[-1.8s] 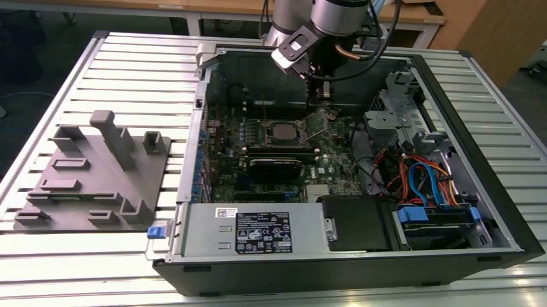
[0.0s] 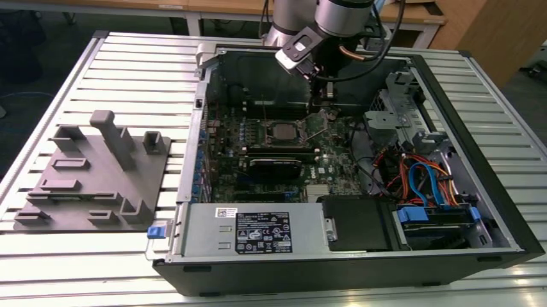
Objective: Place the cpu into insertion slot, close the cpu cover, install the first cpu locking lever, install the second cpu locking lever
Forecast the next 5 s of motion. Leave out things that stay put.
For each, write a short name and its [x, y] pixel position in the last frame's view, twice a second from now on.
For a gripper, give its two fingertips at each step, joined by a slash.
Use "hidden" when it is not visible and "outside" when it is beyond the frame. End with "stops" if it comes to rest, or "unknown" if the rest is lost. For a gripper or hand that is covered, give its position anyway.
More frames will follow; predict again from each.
gripper: [312, 117]/[312, 117] [314, 117]/[314, 117] [314, 117]/[314, 117] [315, 118]/[314, 117] [316, 118]/[316, 117] [318, 118]/[318, 118] [322, 119]/[322, 119] [329, 119]/[329, 119] [333, 121]/[333, 121] stops

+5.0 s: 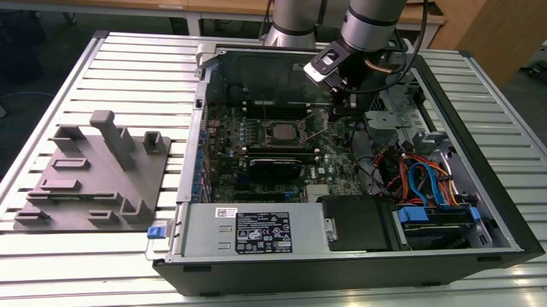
gripper: [331, 124]/[331, 124] [329, 124]/[329, 124] [327, 124]/[327, 124] [327, 124]/[327, 124] [327, 124]/[326, 124] [325, 124]/[325, 124] [324, 125]/[324, 125] [319, 126]/[319, 126] stops

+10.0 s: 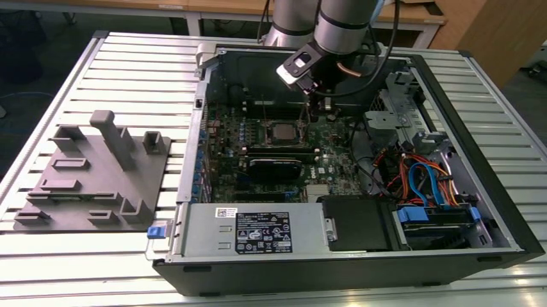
metal CPU socket cover: [303, 120] [302, 120] [302, 120] [301, 120] [297, 122] [285, 131] stops

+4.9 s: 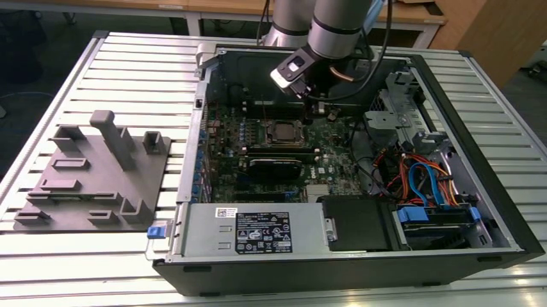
gripper: [305, 129]/[305, 129] [304, 130]/[304, 130] [305, 130]/[305, 130] [304, 130]/[304, 130] [305, 130]/[305, 130] [304, 130]/[304, 130] [303, 131]/[303, 131] [298, 132]/[298, 132] [290, 132]/[290, 132] [282, 133]/[282, 133] [278, 133]/[278, 133]

